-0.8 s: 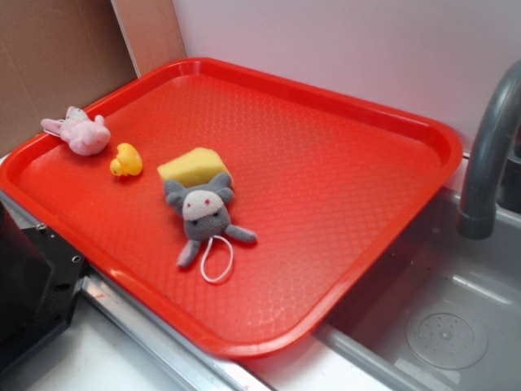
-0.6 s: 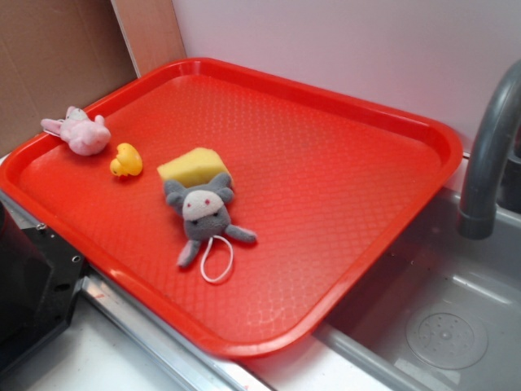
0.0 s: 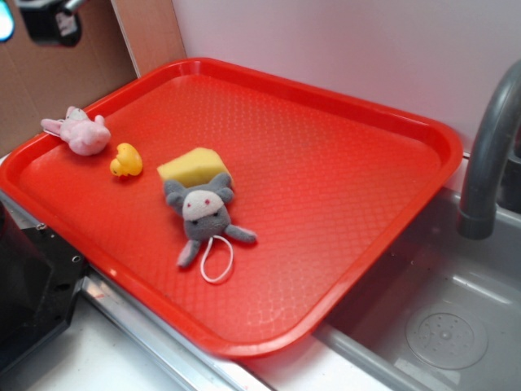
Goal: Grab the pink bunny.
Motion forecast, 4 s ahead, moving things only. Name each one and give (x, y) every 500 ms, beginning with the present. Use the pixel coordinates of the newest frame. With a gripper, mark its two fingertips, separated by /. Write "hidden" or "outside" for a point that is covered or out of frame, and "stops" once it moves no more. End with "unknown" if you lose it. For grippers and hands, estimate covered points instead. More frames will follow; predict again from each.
pink plush bunny: (81, 133) (81, 133) (81, 133) (80, 130) (85, 123) (99, 129) (106, 138) (115, 145) (111, 83)
yellow rubber duck: (127, 160) (127, 160) (127, 160) (127, 160) (127, 160) (127, 160) (127, 164) (130, 171) (107, 195)
robot's right gripper: (9, 46)/(67, 48) outside/(59, 57) (14, 82)/(74, 67) (62, 128)/(113, 107) (77, 124)/(110, 113) (97, 120)/(118, 114) (111, 123)/(129, 119) (124, 129)/(141, 128) (126, 67)/(142, 68)

